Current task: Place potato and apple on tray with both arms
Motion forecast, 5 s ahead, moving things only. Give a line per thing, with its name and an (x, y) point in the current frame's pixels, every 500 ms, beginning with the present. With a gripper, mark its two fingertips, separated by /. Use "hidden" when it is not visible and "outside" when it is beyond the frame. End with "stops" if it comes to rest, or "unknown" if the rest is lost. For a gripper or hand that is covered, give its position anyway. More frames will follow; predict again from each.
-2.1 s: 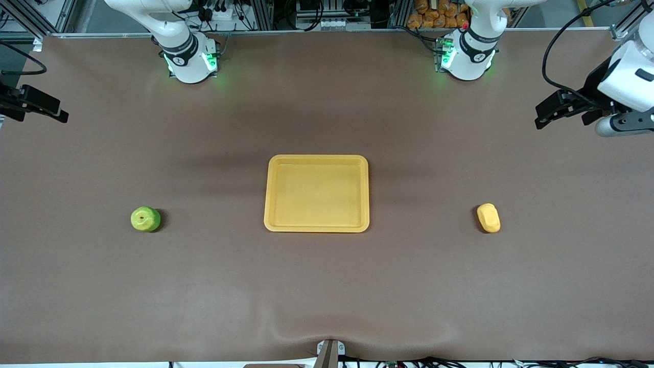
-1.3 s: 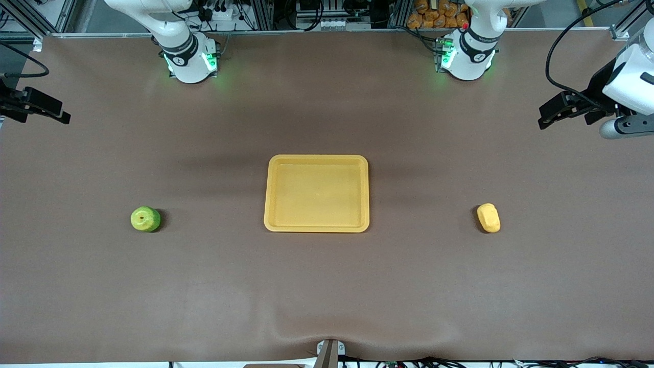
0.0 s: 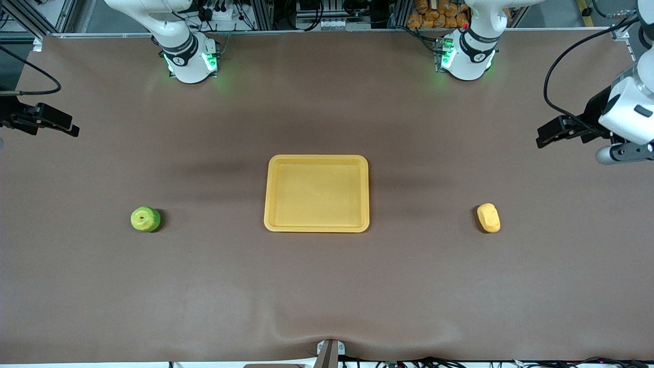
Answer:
robot's left gripper: (543, 148)/(585, 143) (537, 167)/(578, 162) (526, 181)/(564, 176) (516, 195)/(551, 191) (509, 207)/(544, 204) (500, 214)/(533, 211) (496, 223)/(526, 219) (486, 227)/(513, 223) (482, 228)/(507, 224) (484, 228)/(505, 224) (487, 228)/(500, 225)
robot's right gripper: (39, 132)/(77, 133) (52, 145)/(88, 146) (67, 164)/(101, 164) (78, 186)/(110, 186) (92, 203)/(123, 203) (99, 208)/(129, 209) (103, 212)/(132, 213) (111, 219)/(139, 220) (122, 220)/(149, 221) (128, 220)/(154, 220) (133, 220)/(155, 221)

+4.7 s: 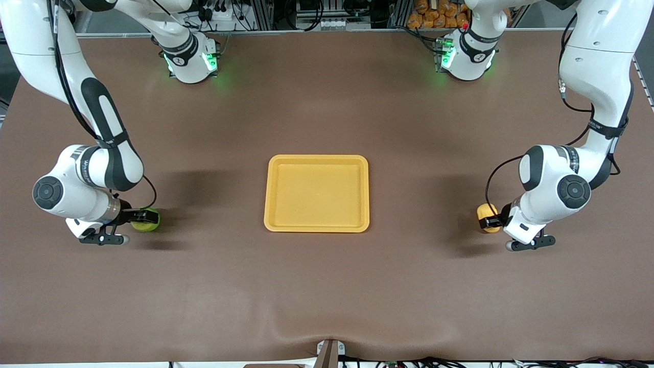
green apple: (145, 219) (146, 220) (146, 218) (152, 210) (169, 209) (182, 210) (191, 212) (218, 205) (254, 196) (267, 192) (270, 192)
yellow potato: (488, 218) (488, 220) (488, 224) (476, 223) (450, 218) (417, 210) hidden hidden hidden hidden hidden
robot's left gripper: (485, 228)/(503, 225) (487, 229)/(500, 227) (485, 234)/(499, 232) (473, 233)/(489, 232) (450, 229)/(466, 229) (406, 218)/(422, 217) (380, 213)/(395, 212) (364, 206)/(379, 205) (352, 201)/(366, 200) (345, 200)/(359, 199) (346, 201)/(360, 199)
robot's right gripper: (130, 220)/(155, 220) (134, 220)/(155, 221) (133, 220)/(155, 220) (137, 212)/(161, 208) (158, 213)/(180, 202) (168, 217)/(188, 200) (181, 221)/(198, 199) (202, 222)/(210, 196) (256, 205)/(258, 180) (266, 205)/(267, 180) (270, 203)/(271, 179)

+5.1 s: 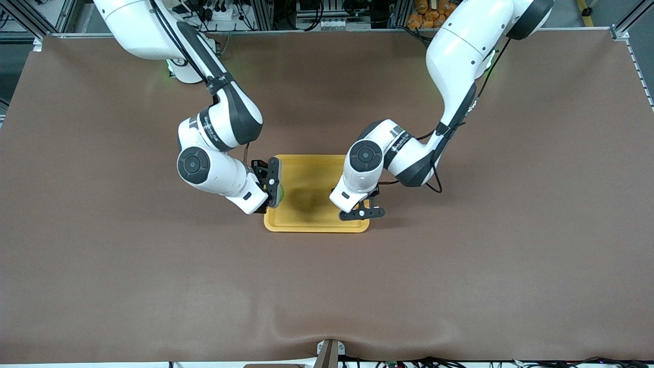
green apple: (271, 192) (277, 192) (283, 191) stops
robot's left gripper: (347, 201)/(360, 200) (348, 201)/(361, 200) (344, 205)/(371, 203) (363, 218)/(393, 214) (395, 219)/(429, 215) (444, 219)/(480, 215) (474, 210)/(513, 203) (518, 200)/(561, 194) (538, 180)/(583, 176) (549, 142)/(593, 139) (546, 122)/(590, 119)
robot's right gripper: (270, 203)/(271, 179) (275, 203)/(276, 179) (285, 203)/(286, 181) (284, 201)/(285, 179) (282, 203)/(283, 177) (281, 201)/(282, 174) (259, 204)/(263, 175) (202, 220)/(216, 191) (148, 217)/(171, 191) (124, 205)/(150, 181) (104, 182)/(134, 164)

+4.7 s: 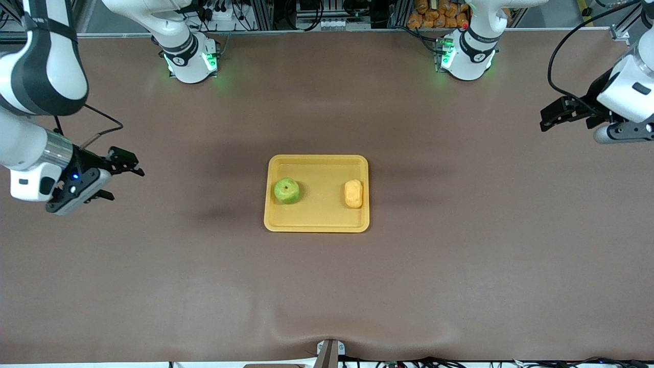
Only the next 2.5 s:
robot's left gripper: (547, 131)/(590, 128) (547, 118)/(591, 115) (547, 119)/(591, 115) (546, 118)/(590, 115) (552, 117)/(597, 113) (552, 120)/(597, 117)
robot's right gripper: (114, 196)/(142, 174) (98, 171)/(130, 156) (64, 142)/(99, 137) (46, 125)/(85, 126) stops

